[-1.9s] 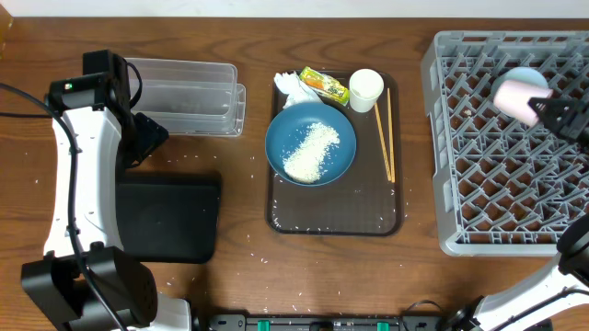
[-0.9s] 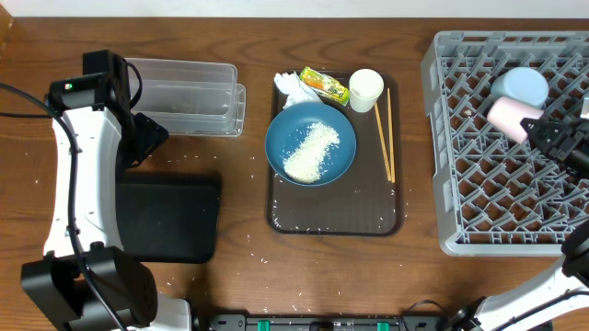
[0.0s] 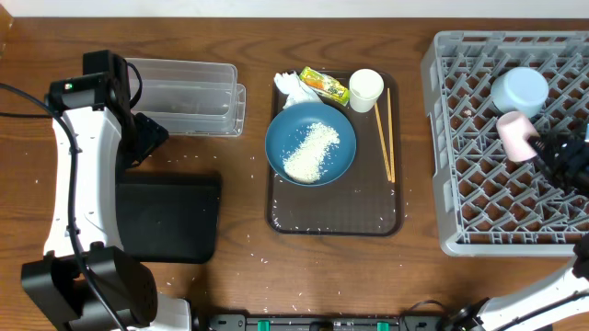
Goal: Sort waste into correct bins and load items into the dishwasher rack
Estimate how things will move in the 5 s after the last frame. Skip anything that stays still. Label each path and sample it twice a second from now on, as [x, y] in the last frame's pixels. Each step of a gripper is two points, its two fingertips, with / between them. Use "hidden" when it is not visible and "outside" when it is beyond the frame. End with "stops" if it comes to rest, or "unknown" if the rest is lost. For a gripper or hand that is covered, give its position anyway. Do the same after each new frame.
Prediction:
pink cup: [518, 136] [520, 146] [520, 147] stops
right gripper: [529, 139]/[532, 155] [567, 132]/[575, 153] [552, 129]/[564, 150] [529, 127]/[546, 148] [522, 133]/[539, 151] [519, 109]/[533, 132] [460, 88]/[479, 105] [380, 76]/[401, 82] [340, 83]/[369, 82] [336, 92]/[368, 90] [342, 96]/[369, 94]

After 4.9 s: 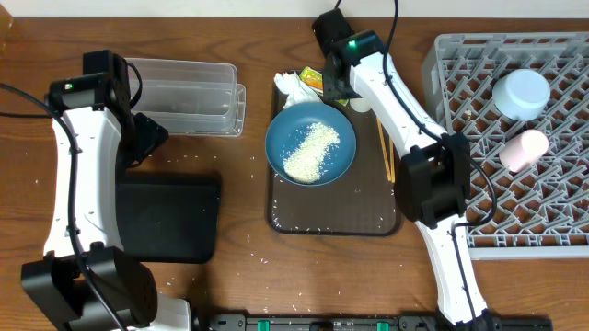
white cup: [365, 90] [366, 94] [407, 68] [534, 75] [555, 97] [563, 114] [570, 120] [577, 127] [572, 143] [568, 148] [568, 148]
right gripper: [339, 96]/[370, 94] [351, 98]/[365, 94] [388, 71]/[405, 64] [526, 63]/[543, 74] [557, 87]/[565, 103] [572, 109]/[576, 125] [575, 126]/[581, 131] [578, 142]/[585, 136] outside outside outside

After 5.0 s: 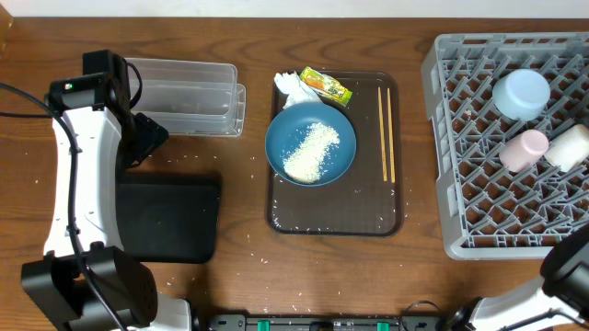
wooden chopstick: [382, 134] [382, 134] [382, 134] [382, 134] [382, 134] [382, 134] [381, 134] [380, 134] [387, 127] [434, 95] [477, 85]
right gripper: outside [573, 134]/[585, 149] [557, 109]/[568, 127] [475, 91]/[491, 107] [389, 115]/[407, 116] [373, 124]/[390, 125] [374, 126]/[388, 126] [374, 127]/[384, 128] [384, 122]/[390, 122] [431, 94]/[438, 94] [469, 90]/[480, 91]

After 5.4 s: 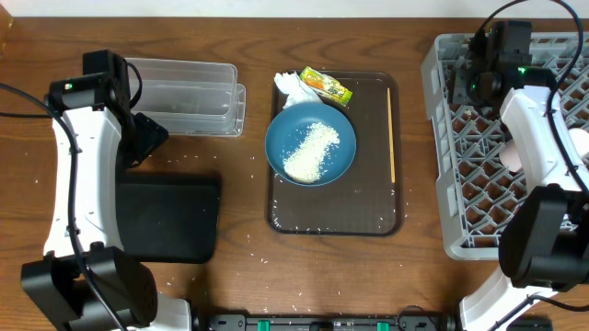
wooden chopstick: [391, 135] [391, 135] [391, 135] [391, 135] [390, 135] [386, 138] [381, 142] [421, 118] [460, 94] [453, 122] [455, 130]
right gripper: [455, 96]/[477, 98] [429, 103]/[450, 105] [403, 110]/[424, 111] [377, 117]/[398, 118] [381, 121]/[394, 122] [380, 125]/[390, 125] [377, 129]/[384, 129] [417, 108]/[424, 108] [456, 86]/[464, 87] [449, 89]/[470, 91] [442, 91]/[470, 94]

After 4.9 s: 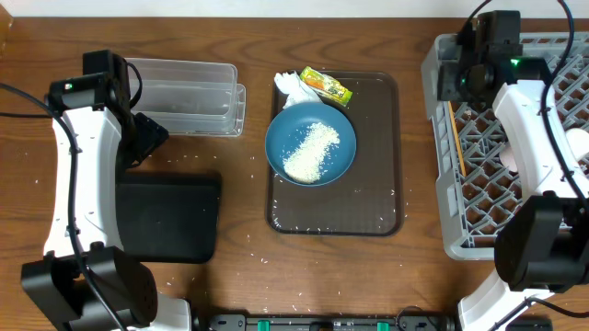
left gripper: [166, 134]/[138, 163] [166, 134]/[138, 163] [166, 134]/[138, 163] [166, 134]/[138, 163] [166, 134]/[138, 163] [166, 134]/[138, 163] [166, 134]/[138, 163] [166, 134]/[138, 163] [166, 134]/[138, 163] [219, 129]/[200, 155] [271, 124]/[262, 148]
right gripper: [443, 92]/[471, 95] [438, 87]/[466, 91] [427, 90]/[454, 95] [354, 89]/[369, 105] [318, 96]/[332, 115] [295, 106]/[311, 127] [335, 105]/[353, 123] [390, 101]/[409, 116] [445, 97]/[466, 109] [463, 98]/[484, 112] [481, 100]/[502, 115]

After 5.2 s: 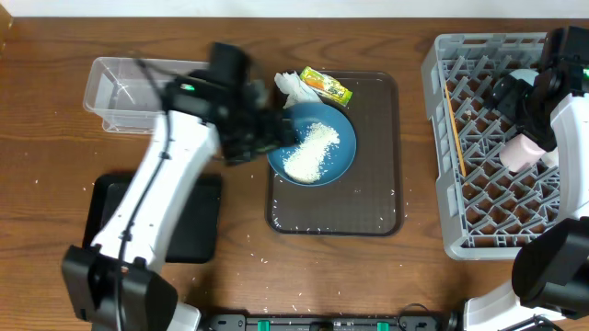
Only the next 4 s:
left gripper: [293, 121]/[287, 145] [355, 138]/[346, 165] [370, 197]/[344, 180] [360, 189]/[340, 173] [352, 173]/[332, 158] [349, 168]/[330, 155] [346, 167]/[329, 154] stops

